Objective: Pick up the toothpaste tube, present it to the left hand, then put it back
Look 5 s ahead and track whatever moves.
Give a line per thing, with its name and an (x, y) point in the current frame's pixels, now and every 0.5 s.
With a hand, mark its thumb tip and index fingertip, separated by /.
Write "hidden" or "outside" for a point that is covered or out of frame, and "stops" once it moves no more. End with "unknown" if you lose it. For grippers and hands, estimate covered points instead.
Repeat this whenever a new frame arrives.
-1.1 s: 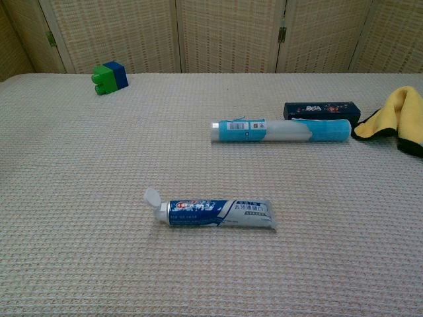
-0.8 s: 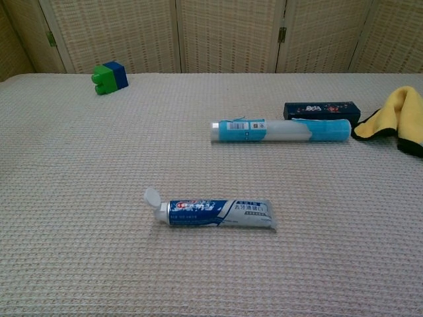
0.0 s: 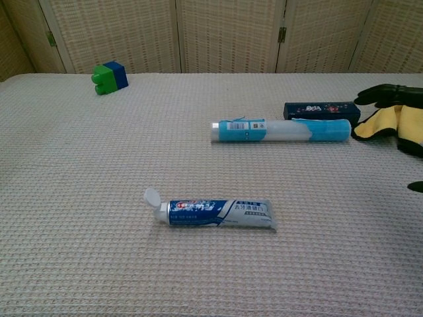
blue and silver toothpaste tube: (215, 213) (215, 213) (215, 213) (215, 213) (215, 215) (227, 192) (270, 135) (268, 134) (262, 138) (259, 134) (255, 129)
left robot hand: outside outside outside outside outside outside (34, 103)/(82, 61) (114, 117)/(166, 92) (142, 139)/(196, 119) (138, 145)/(190, 130) (128, 144)/(176, 121)
right robot hand: (409, 186)/(356, 101) (261, 213)/(212, 142) (213, 229)/(178, 177) (208, 226)/(188, 196) (207, 227)/(195, 203) (221, 201)/(207, 180) (263, 145)/(244, 126) (261, 144)/(241, 126) (255, 148)/(236, 129) (252, 143)/(233, 124) (248, 137)/(231, 116)

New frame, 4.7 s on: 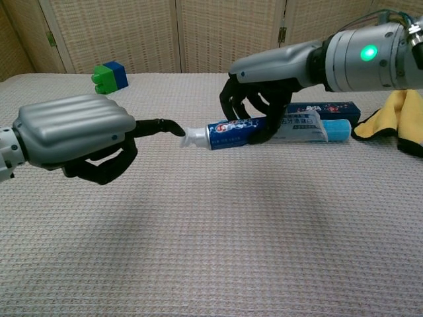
blue and silver toothpaste tube: (257, 131) (253, 127) (221, 146) (175, 136) (141, 125) (129, 122) (141, 127) (191, 148) (228, 182) (221, 196) (217, 196)
left robot hand: (133, 147)/(183, 134) (124, 141)/(171, 109) (78, 18)/(121, 13) (70, 0)/(128, 0) (66, 0)/(144, 0) (71, 0)/(155, 0) (73, 0)/(148, 0) (56, 6)/(115, 11) (39, 27)/(83, 33) (15, 69)/(31, 28) outside
right robot hand: (251, 140)/(232, 120) (246, 134)/(231, 112) (216, 153)/(206, 125) (169, 144)/(168, 111) (135, 134)/(139, 100) (122, 132)/(129, 98) (134, 138)/(141, 102) (186, 156)/(183, 126) (232, 169)/(212, 151) (267, 129)/(238, 101) outside

